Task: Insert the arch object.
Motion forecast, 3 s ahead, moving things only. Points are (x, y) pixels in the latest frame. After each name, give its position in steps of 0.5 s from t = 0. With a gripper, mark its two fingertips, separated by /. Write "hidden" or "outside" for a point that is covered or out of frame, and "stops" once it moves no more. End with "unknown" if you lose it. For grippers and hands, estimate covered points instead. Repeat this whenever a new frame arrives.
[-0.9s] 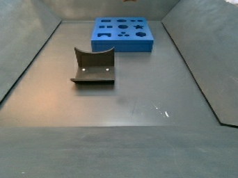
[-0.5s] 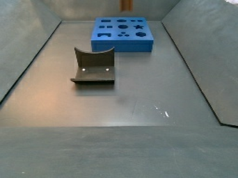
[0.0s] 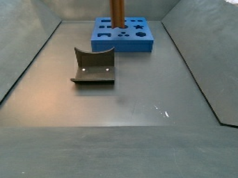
brown arch peg: (118, 14) (110, 15) (107, 16) (103, 17) (102, 18) (103, 19) (104, 20)
robot gripper: outside outside outside (94, 10)/(109, 9) (94, 11)/(109, 11) (95, 14)/(110, 13) (95, 17)/(111, 16)

